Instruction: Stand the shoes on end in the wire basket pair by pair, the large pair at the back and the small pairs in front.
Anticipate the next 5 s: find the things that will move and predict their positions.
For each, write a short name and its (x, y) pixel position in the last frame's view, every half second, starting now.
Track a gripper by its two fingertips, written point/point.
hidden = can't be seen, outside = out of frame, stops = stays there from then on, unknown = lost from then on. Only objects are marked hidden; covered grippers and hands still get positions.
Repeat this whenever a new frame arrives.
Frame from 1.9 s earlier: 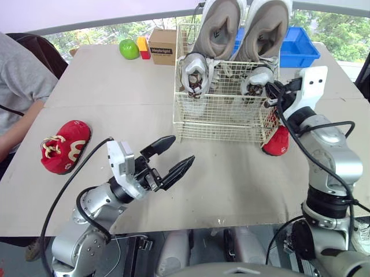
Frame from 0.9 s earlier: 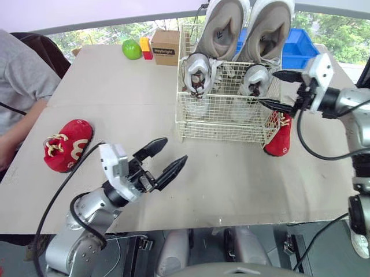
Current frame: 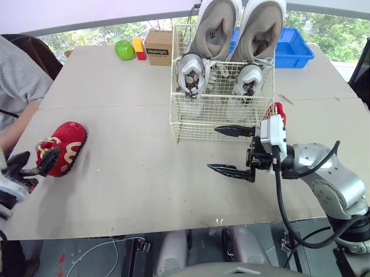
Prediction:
small red shoe: (61, 149) (63, 143) (64, 137) (62, 139) (64, 137) (46, 89) (117, 87) (210, 99) (209, 91) (197, 62) (207, 69)
left gripper: (29, 152)/(58, 148) (49, 164)/(62, 160) (61, 90)/(65, 88) (34, 148)/(58, 142) (47, 150)/(63, 146) (41, 110)/(47, 108) (101, 97)/(104, 101) (180, 92)/(180, 104) (179, 90)/(184, 107) (189, 106)/(194, 105) (187, 77)/(193, 76)
right gripper: (214, 129)/(207, 165) (220, 128)/(211, 164) (223, 92)/(213, 132) (221, 106)/(218, 148) (223, 111)/(219, 155) (224, 100)/(219, 143) (221, 84)/(219, 120) (217, 66)/(220, 95) (223, 77)/(220, 87) (213, 67)/(210, 70) (227, 81)/(222, 86)

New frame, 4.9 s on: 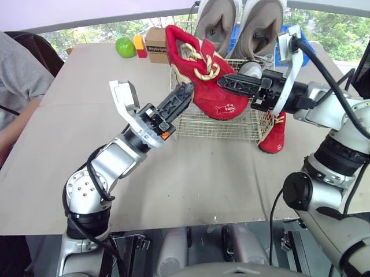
small red shoe: (206, 74) (211, 46) (215, 18) (196, 74) (191, 97) (193, 107) (198, 106) (198, 106) (195, 106) (193, 106) (197, 106)
small red shoe: (272, 127) (272, 127) (272, 127) (272, 127) (272, 127) (271, 127) (271, 127) (270, 127) (285, 104) (289, 82) (244, 107)
small white sneaker: (245, 89) (244, 89) (243, 89) (244, 89) (244, 89) (243, 89) (243, 89) (242, 89) (239, 89) (237, 89) (241, 89)
left gripper: (186, 84)/(193, 83) (191, 47)/(197, 48) (197, 10)/(201, 13) (183, 81)/(186, 86) (177, 101)/(182, 110) (177, 112)/(185, 129) (187, 131)/(197, 149) (192, 135)/(202, 155) (194, 133)/(204, 153) (190, 133)/(200, 151) (185, 136)/(195, 152)
right gripper: (221, 79)/(217, 82) (250, 88)/(239, 103) (280, 96)/(260, 125) (280, 114)/(260, 144) (275, 125)/(257, 157) (279, 125)/(261, 150) (288, 116)/(270, 128) (282, 119)/(272, 123) (294, 103)/(290, 106) (303, 84)/(299, 89) (258, 114)/(253, 118)

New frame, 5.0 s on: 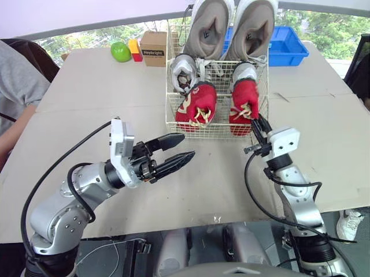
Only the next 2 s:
small red shoe: (197, 106) (176, 109) (181, 108) stops
small red shoe: (244, 107) (206, 107) (246, 106) (245, 107) (244, 109)
left gripper: (185, 136)/(195, 152) (185, 133)/(197, 149) (184, 134)/(196, 150) (182, 143)/(194, 157) (180, 149)/(193, 163)
right gripper: (258, 114)/(253, 118) (224, 110)/(222, 120) (257, 116)/(251, 119) (268, 128)/(256, 140) (276, 137)/(259, 157)

